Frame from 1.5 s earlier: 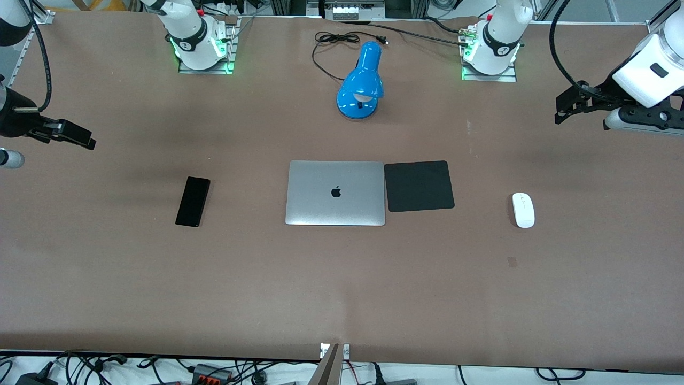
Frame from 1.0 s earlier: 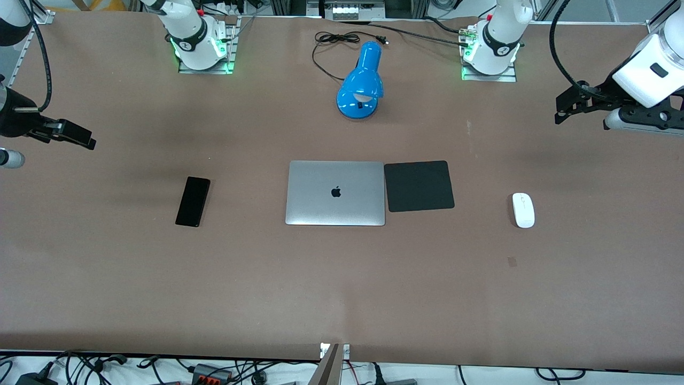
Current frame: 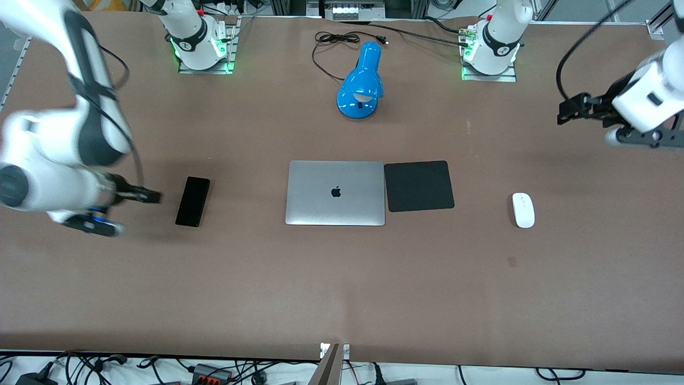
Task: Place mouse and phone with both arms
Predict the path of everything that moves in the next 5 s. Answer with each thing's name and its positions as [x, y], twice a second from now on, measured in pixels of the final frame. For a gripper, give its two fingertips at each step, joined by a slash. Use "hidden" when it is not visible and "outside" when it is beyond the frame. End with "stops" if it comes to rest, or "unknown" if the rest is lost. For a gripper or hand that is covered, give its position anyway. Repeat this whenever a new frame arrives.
black phone: [192, 201] [192, 201] [192, 201] [192, 201] [192, 201] [192, 201] [193, 202] [208, 201] [229, 198] [251, 196] [254, 196]
white mouse: [524, 210] [524, 210] [524, 210] [524, 210] [524, 210] [524, 209] [525, 209] [505, 199] [474, 185] [444, 171] [424, 173]
robot's left gripper: [559, 122]/[600, 125] [542, 167]/[575, 168] [523, 196]/[553, 197] [521, 202]/[550, 205] [515, 207]/[543, 210] [514, 212]/[540, 215] [514, 209]/[531, 211] [521, 203]/[539, 206] [475, 187]/[494, 188] [434, 173]/[452, 172] [417, 176]/[434, 172]
robot's right gripper: [131, 189]/[162, 197] [166, 194]/[194, 202] [173, 195]/[200, 203] [178, 196]/[204, 203] [178, 196]/[204, 203] [180, 196]/[206, 203] [183, 198]/[205, 203] [216, 199]/[238, 201] [240, 193]/[262, 192] [242, 192]/[264, 193] [218, 206]/[246, 210]

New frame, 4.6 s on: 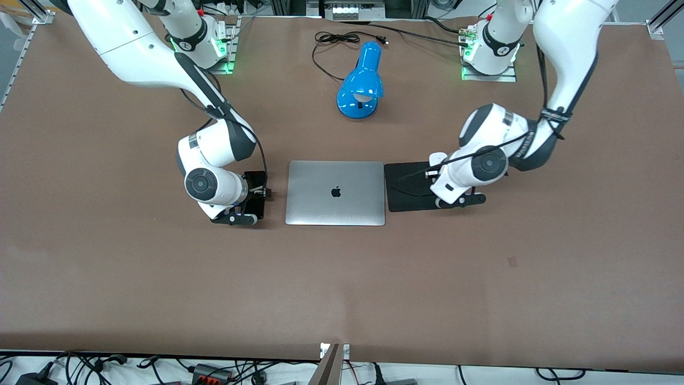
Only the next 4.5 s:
white mouse: [439, 169] [424, 175] [423, 182] stops
robot's left gripper: [431, 174]/[449, 172] [415, 177]/[433, 174] [414, 184]/[431, 182] [411, 186]/[438, 182] [448, 179]/[481, 173] [493, 177]/[531, 178] [540, 148]/[579, 153] [555, 147]/[596, 151] [566, 132]/[608, 134] [563, 128]/[607, 132]
robot's right gripper: [242, 193]/[264, 194] [205, 207]/[235, 213] [113, 185]/[148, 194] [57, 172]/[96, 183] [57, 147]/[98, 156] stops

